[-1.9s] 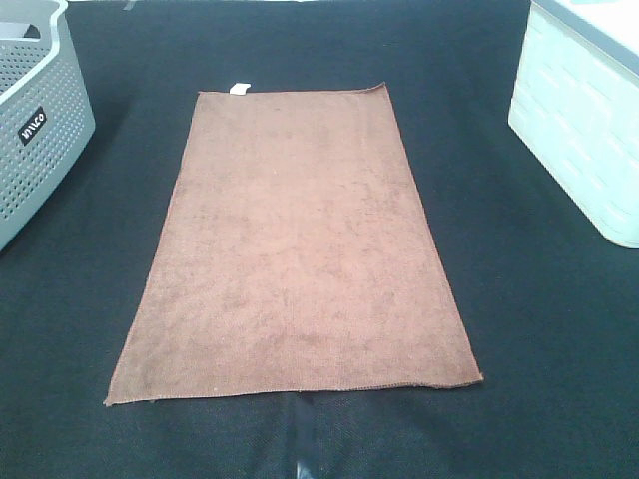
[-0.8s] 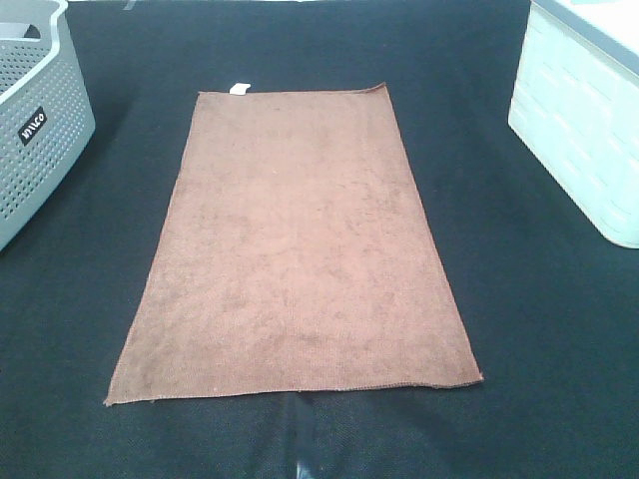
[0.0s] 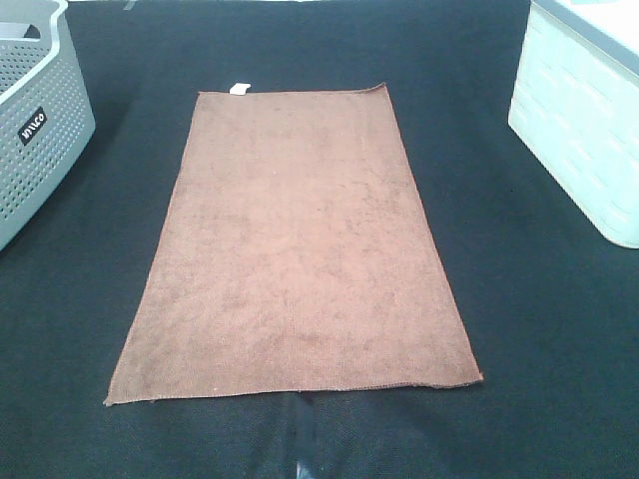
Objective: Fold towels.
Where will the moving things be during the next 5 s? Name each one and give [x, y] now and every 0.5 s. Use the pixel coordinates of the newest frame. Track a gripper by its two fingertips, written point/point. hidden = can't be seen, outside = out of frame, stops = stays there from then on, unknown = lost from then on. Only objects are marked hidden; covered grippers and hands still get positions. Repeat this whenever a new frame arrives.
left gripper: outside outside outside outside outside outside [60, 250]/[42, 215] [109, 282]/[94, 252] [141, 318]/[103, 338] [174, 321]/[125, 356] [179, 328]/[155, 345]
right gripper: outside outside outside outside outside outside [611, 271]/[637, 289] [546, 276]/[603, 295] [488, 298]/[544, 320] [441, 327]/[495, 344] [427, 337]/[459, 347]

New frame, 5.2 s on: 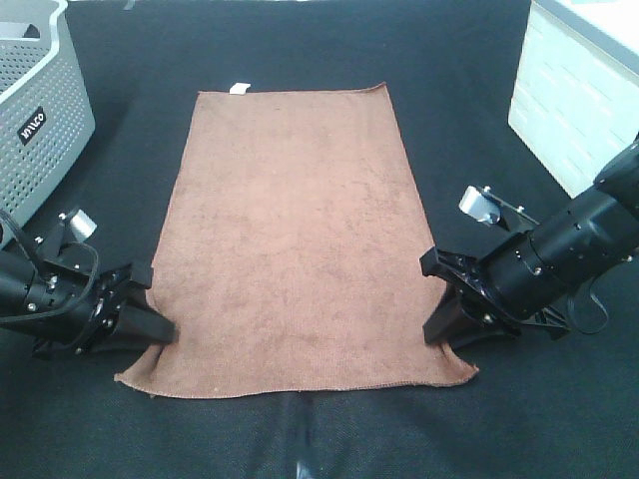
brown towel: [296, 251] [294, 251] [294, 290] [292, 297] [289, 232] [288, 188] [291, 168] stops
left gripper: [175, 333]/[166, 341] [149, 331]/[141, 339] [122, 380]/[115, 390] [112, 367]/[105, 378] [136, 223]/[131, 230] [161, 129]/[158, 134] [187, 93]/[185, 99] [211, 98]/[207, 106] [219, 111]/[200, 124] [222, 123]/[188, 142] [224, 132]/[187, 156]
right gripper: [427, 337]/[446, 344] [442, 326]/[452, 332] [470, 381]/[480, 389] [477, 372]/[486, 380] [439, 222]/[446, 227] [413, 130]/[419, 134] [401, 104]/[407, 109] [393, 104]/[407, 111] [387, 119]/[418, 127] [383, 132]/[431, 143] [387, 127]/[437, 143]

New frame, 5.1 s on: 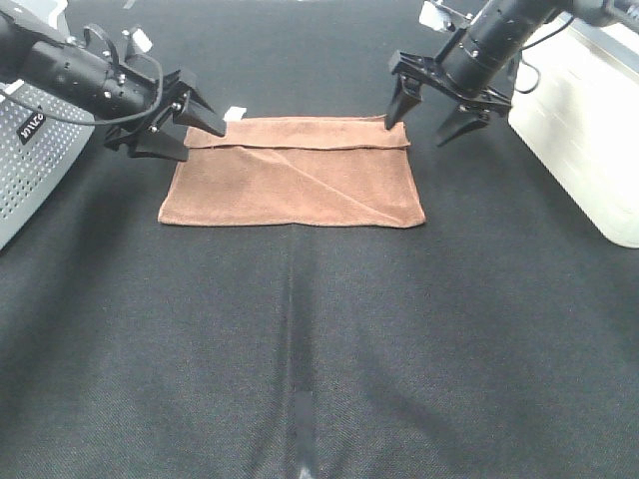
brown towel: [293, 173] [293, 173] [293, 173] [293, 173] [293, 176] [281, 197] [270, 229] [268, 221] [269, 201] [271, 197] [272, 196]
left gripper: [225, 133]/[187, 158] [200, 166]/[157, 191] [204, 180]/[163, 198] [210, 193]/[173, 203] [201, 211]/[187, 214] [171, 238]/[163, 240] [144, 272]/[137, 276] [145, 232]/[138, 236] [160, 182]/[144, 188] [176, 169]/[145, 182] [185, 171]/[145, 185]
right gripper: [387, 127]/[438, 143] [396, 174]/[447, 187] [392, 186]/[436, 196] [386, 196]/[425, 202] [395, 207]/[410, 206] [402, 222]/[411, 219] [406, 263]/[416, 260] [398, 233]/[408, 230] [388, 186]/[403, 187] [381, 180]/[409, 187] [378, 176]/[417, 187]

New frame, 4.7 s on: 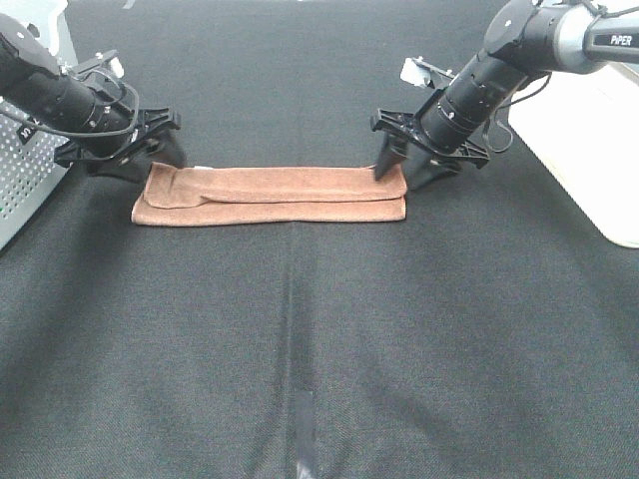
brown towel: [272, 196] [272, 196] [272, 196] [251, 186] [256, 174] [273, 178] [290, 188] [298, 192] stops
left gripper: [184, 164]/[146, 180] [186, 177]/[144, 190] [181, 191]/[157, 197] [156, 154]/[147, 158] [200, 109]/[193, 114] [265, 106]/[245, 119] [330, 116]/[292, 140] [318, 104]/[274, 132] [255, 76]/[212, 105] [201, 49]/[159, 78] [187, 24]/[143, 47]
right gripper: [377, 177]/[411, 187] [378, 175]/[421, 187] [378, 175]/[427, 187] [379, 181]/[428, 194] [385, 162]/[437, 175] [388, 155]/[440, 166] [389, 153]/[442, 164] [367, 156]/[417, 169] [329, 161]/[374, 178] [306, 158]/[347, 178] [342, 120]/[387, 139]

